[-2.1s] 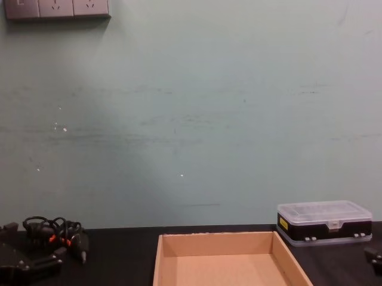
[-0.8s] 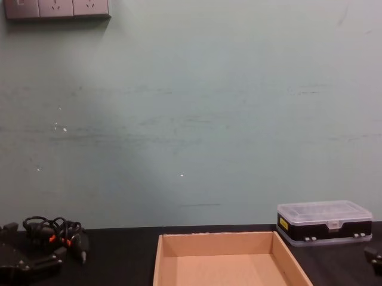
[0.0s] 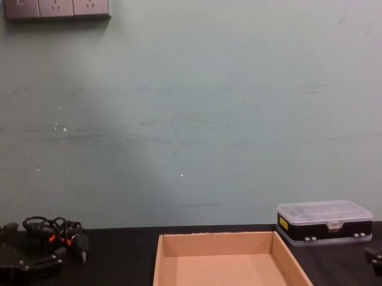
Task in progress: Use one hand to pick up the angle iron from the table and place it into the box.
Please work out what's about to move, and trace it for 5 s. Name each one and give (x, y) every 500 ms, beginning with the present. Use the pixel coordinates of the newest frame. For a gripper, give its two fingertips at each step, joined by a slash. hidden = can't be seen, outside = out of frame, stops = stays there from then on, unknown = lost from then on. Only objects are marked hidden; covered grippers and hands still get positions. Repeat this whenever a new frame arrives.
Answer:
robot's right gripper: (370, 254)/outside (376, 242)/outside outside outside outside outside outside outside outside outside (326, 268)/(329, 263)

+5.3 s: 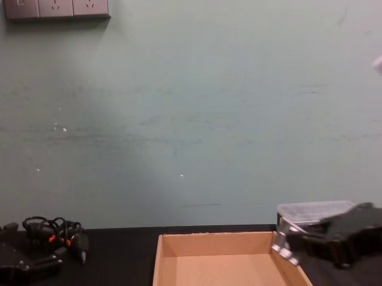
silver angle iron: (289, 242) (258, 237) (261, 260) (261, 270) (260, 280) stops
robot's right gripper: (290, 240)/(294, 237) (255, 235)/(259, 232) (255, 258)/(259, 255) (253, 271)/(257, 268) (244, 267)/(261, 253) (253, 244)/(284, 218) (281, 227)/(311, 196) (275, 280)/(300, 231) outside outside outside

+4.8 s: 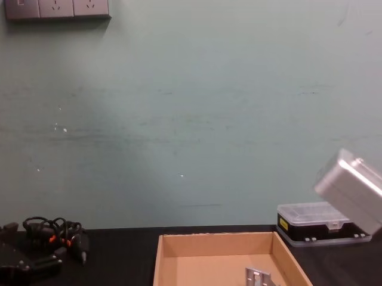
silver angle iron: hidden hidden hidden hidden hidden (258, 271) (239, 265) (208, 255) (204, 269) (207, 279) (210, 282)
robot's right gripper: outside outside outside outside outside outside (251, 212)/(254, 209) (212, 232)/(215, 228) (208, 259)/(212, 256) (210, 270)/(215, 266) (204, 263)/(222, 247)

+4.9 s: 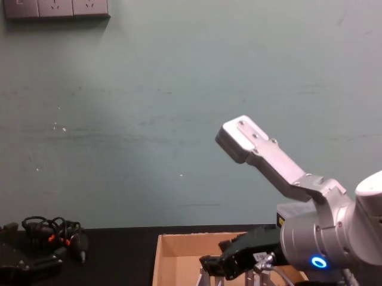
robot's right gripper: (205, 264)/(221, 250) (202, 259)/(234, 232) (217, 246)/(253, 217) (219, 272)/(254, 233) outside outside outside outside outside outside outside

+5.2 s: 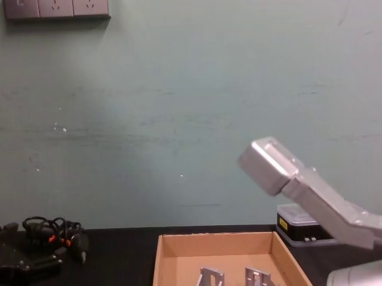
silver angle iron: hidden hidden (248, 225) (241, 225) (230, 234) (227, 247) (224, 259) (222, 266) stops
robot's right gripper: outside (239, 248)/(243, 244) (267, 208)/(271, 206) (250, 214)/(253, 211) (235, 221)/(238, 219) (227, 237)/(230, 235) (224, 248)/(228, 246) (220, 247)/(233, 236) (221, 233)/(250, 210) (255, 219)/(293, 191) (289, 223)/(328, 190)

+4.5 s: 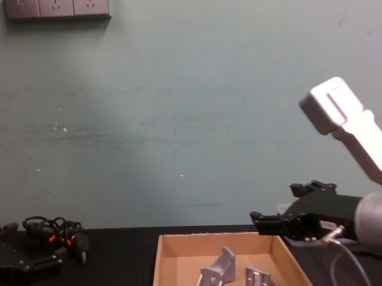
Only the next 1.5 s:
robot's right gripper: (255, 219)/(293, 191) (289, 223)/(328, 190) (305, 228)/(346, 195) (303, 228)/(344, 195)

